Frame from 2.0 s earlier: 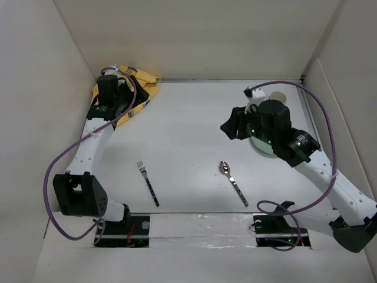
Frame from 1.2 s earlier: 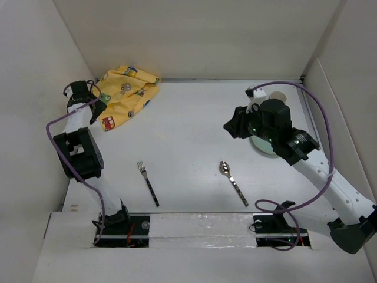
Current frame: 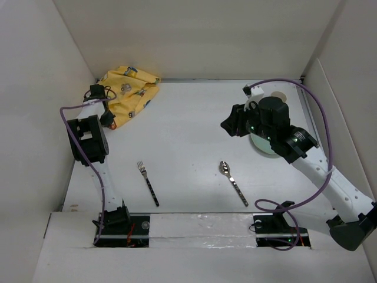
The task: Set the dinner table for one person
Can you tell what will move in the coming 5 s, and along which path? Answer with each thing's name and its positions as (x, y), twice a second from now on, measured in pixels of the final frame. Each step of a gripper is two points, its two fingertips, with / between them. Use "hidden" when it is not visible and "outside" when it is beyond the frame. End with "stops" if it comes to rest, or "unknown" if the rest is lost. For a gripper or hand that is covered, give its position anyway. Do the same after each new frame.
yellow car-print placemat: (125, 95) (154, 67) (150, 103) (153, 117) (161, 124) (164, 126) stops
robot's left gripper: (109, 126)/(110, 125) (144, 47)/(145, 47) (123, 16)/(124, 15) (184, 66)/(184, 66) (199, 89)/(214, 84) (116, 111)/(123, 106) (121, 137)/(134, 127) (128, 133)/(129, 132) (132, 114)/(132, 114) (129, 122)/(137, 116) (118, 136)/(130, 127)
robot's right gripper: (221, 123)/(227, 121) (217, 115)/(219, 115) (206, 111)/(224, 108) (201, 120)/(201, 120) (202, 126)/(202, 126) (177, 122)/(187, 121) (168, 121)/(177, 120) (171, 121)/(171, 121) (184, 114)/(184, 114) (202, 112)/(202, 112) (171, 115)/(177, 115)

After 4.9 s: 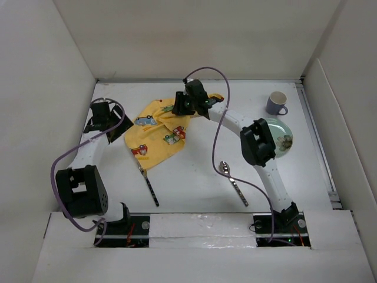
yellow car-print placemat: (164, 126) (164, 126) (169, 122) (177, 115) (188, 119) (191, 120) (190, 119) (183, 108) (180, 87) (182, 83) (184, 119)
robot's left gripper: (120, 133)/(131, 124) (122, 143)/(132, 135) (129, 141)/(131, 140) (135, 109)/(135, 109) (125, 124)/(133, 117) (132, 138)/(141, 134) (135, 133)/(136, 133) (129, 98)/(130, 98) (114, 45)/(115, 44) (118, 94)/(118, 93) (134, 146)/(134, 145)
robot's right gripper: (173, 112)/(179, 112) (168, 120)/(173, 120) (171, 119)/(171, 119) (213, 89)/(213, 89) (232, 135)/(232, 135) (232, 134)/(232, 134) (231, 136)/(231, 136) (241, 109)/(241, 109) (240, 44)/(240, 44) (248, 81)/(248, 81) (242, 133)/(242, 133)

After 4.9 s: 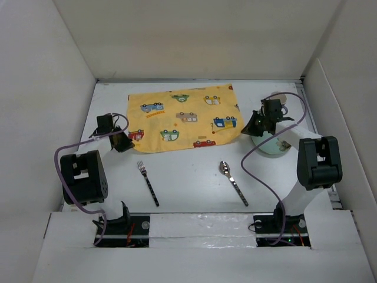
yellow car-print placemat: (184, 119) (188, 123) (189, 126) stops
green flower plate: (272, 136) (272, 136) (272, 136) (272, 136) (271, 135) (271, 133) (228, 123) (186, 115) (186, 121) (187, 124) (187, 124)
robot's left gripper: (133, 145)/(134, 144) (132, 148)/(132, 147) (128, 154)/(135, 150) (145, 128)/(145, 127) (159, 134)/(165, 132) (160, 135)/(165, 133) (159, 128)/(167, 124) (156, 120)/(164, 118) (155, 124)/(163, 122) stops
robot's right gripper: (242, 132)/(242, 132) (246, 147)/(246, 147) (247, 151)/(252, 152) (286, 149)/(286, 149) (282, 149)/(284, 157) (283, 148)/(283, 148) (259, 119)/(259, 119) (203, 117)/(203, 117) (201, 123)/(202, 125) (210, 124)/(217, 129) (282, 87)/(289, 92)

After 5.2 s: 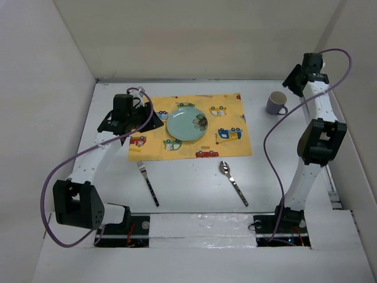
purple mug: (277, 103) (277, 103) (243, 92) (232, 97) (232, 99) (232, 99) (232, 99) (232, 99) hidden hidden hidden
metal spoon: (233, 183) (233, 183) (233, 183) (233, 183) (233, 183) (233, 183) (233, 183) (233, 182) (227, 155) (220, 128) (219, 122)
robot's right gripper: (286, 87)/(295, 92) (284, 106)/(285, 107) (249, 86)/(250, 86) (238, 100)/(239, 100) (239, 92)/(245, 94) (258, 118)/(258, 118) (236, 182)/(247, 185) (233, 183)/(242, 183) (234, 183)/(235, 183) (221, 126)/(222, 126) (220, 122)/(221, 122)

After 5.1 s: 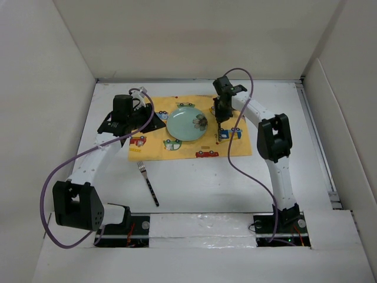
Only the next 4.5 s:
dark-handled fork: (148, 183) (148, 183) (148, 183) (149, 183) (152, 172) (153, 135) (154, 121) (154, 124) (153, 126) (153, 128)
robot's left gripper: (162, 125)/(165, 124) (162, 126)/(165, 125) (155, 109)/(157, 108) (127, 109)/(135, 106) (131, 123)/(140, 119) (123, 123)/(132, 118) (121, 130)/(130, 125) (124, 128)/(133, 123) (126, 119)/(134, 115) (134, 109)/(147, 102)
robot's right gripper: (220, 122)/(221, 122) (217, 124)/(222, 123) (185, 138)/(186, 138) (148, 182)/(156, 176) (151, 180)/(151, 180) (152, 118)/(153, 118) (153, 124)/(154, 124) (152, 127)/(155, 127) (159, 108)/(159, 108) (239, 104)/(251, 107)

